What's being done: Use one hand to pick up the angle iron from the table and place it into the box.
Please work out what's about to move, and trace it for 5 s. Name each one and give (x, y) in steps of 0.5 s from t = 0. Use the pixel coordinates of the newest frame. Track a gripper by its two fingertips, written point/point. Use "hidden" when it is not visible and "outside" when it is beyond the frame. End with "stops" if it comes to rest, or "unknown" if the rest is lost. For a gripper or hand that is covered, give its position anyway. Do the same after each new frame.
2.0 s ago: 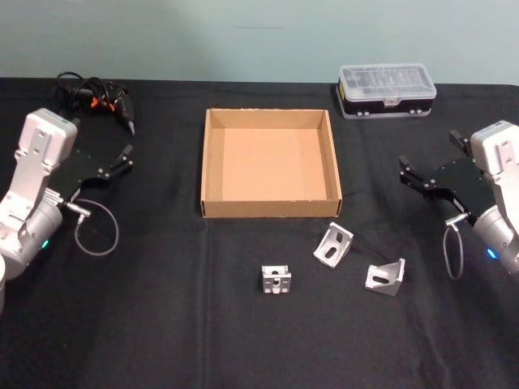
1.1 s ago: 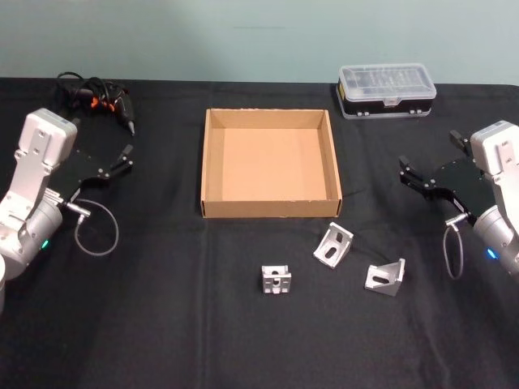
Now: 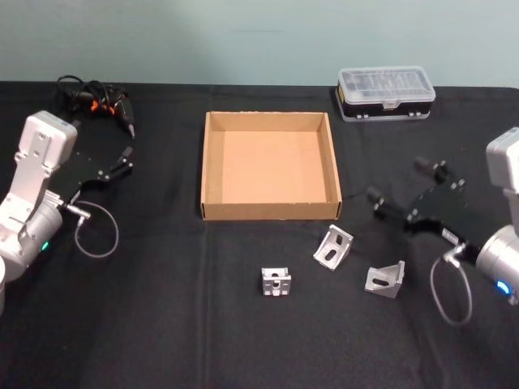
silver metal angle bracket: (333, 246) (333, 246) (333, 246) (333, 246) (333, 246) (333, 246) (328, 230) (322, 215) (317, 187) (310, 125) (289, 140)
robot's right gripper: (370, 196)/(414, 165) (337, 239)/(374, 204) (330, 246)/(366, 214) (322, 248)/(358, 218) (320, 247)/(357, 217) (325, 242)/(351, 221) (335, 235)/(343, 228) (338, 233)/(342, 230) (323, 178)/(327, 174) (321, 106)/(325, 103) (287, 133)/(291, 130)

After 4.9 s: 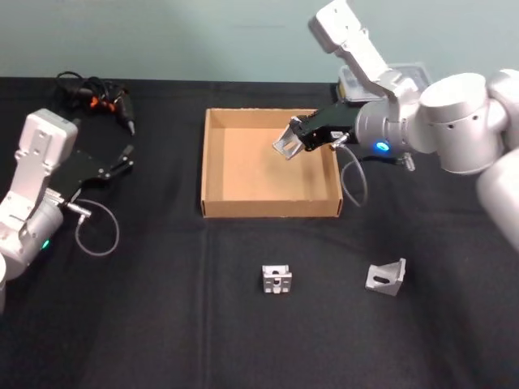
silver metal angle bracket: (291, 139) (283, 147) (280, 163) stops
robot's right gripper: (293, 129)/(297, 126) (281, 140)/(285, 137) (278, 142)/(288, 133) (272, 145)/(298, 122) (294, 148)/(329, 115) (346, 222)/(379, 180) (390, 278)/(413, 230) (398, 305)/(418, 258) (385, 296)/(407, 254) (375, 295)/(395, 254) (378, 288)/(392, 259)

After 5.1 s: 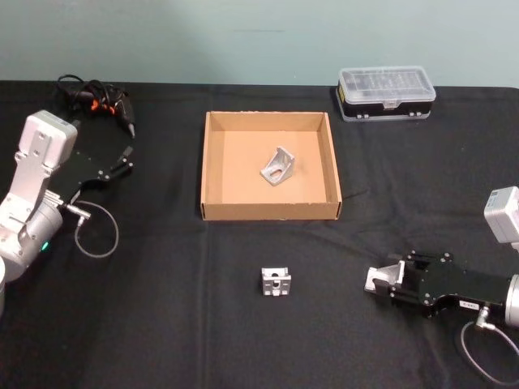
silver metal angle bracket: (385, 278) (385, 278) (367, 226) (344, 146) (312, 112) (295, 120) (292, 137) (294, 147) stops
robot's right gripper: (379, 286)/(391, 261) (381, 283)/(391, 263) (362, 228)/(373, 209) (338, 137)/(354, 124) (296, 105)/(313, 95) (284, 121)/(300, 111) (283, 135)/(299, 125) (277, 138)/(304, 121) (274, 139)/(308, 119) (269, 120)/(302, 93) (291, 182)/(313, 142)

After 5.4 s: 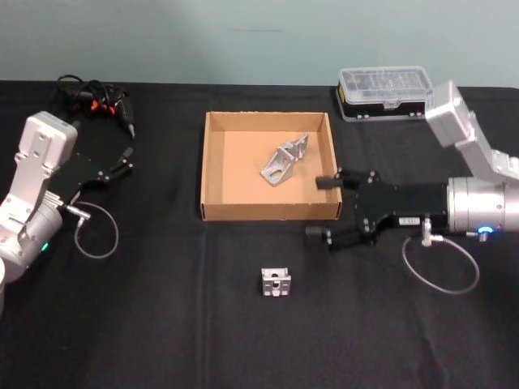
silver metal angle bracket: (277, 280) (277, 280) (277, 280) (277, 280) (277, 280) (277, 280) (277, 280) (278, 278) (277, 252) (272, 171) (259, 156)
robot's right gripper: (311, 234)/(319, 185) (301, 282)/(303, 229) (289, 295)/(296, 244) (279, 301)/(287, 251) (275, 305)/(282, 255) (275, 302)/(281, 258) (276, 290)/(279, 268) (280, 281)/(281, 276) (280, 257)/(281, 252) (278, 168)/(279, 164) (257, 154)/(259, 151)

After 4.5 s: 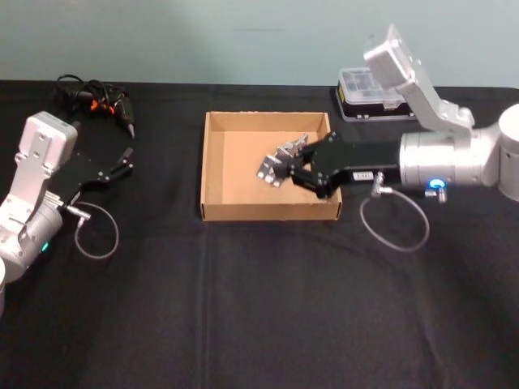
silver metal angle bracket: (272, 171) (259, 156) (246, 173) (246, 178) (247, 184) stops
robot's right gripper: (278, 168)/(279, 164) (257, 154)/(259, 151) (244, 173)/(246, 169) (243, 176)/(245, 172) (237, 183)/(247, 165) (234, 191)/(252, 157) (234, 191)/(252, 156) (234, 182)/(254, 147) (263, 181)/(286, 143) (289, 182)/(320, 146) (302, 168)/(337, 135)

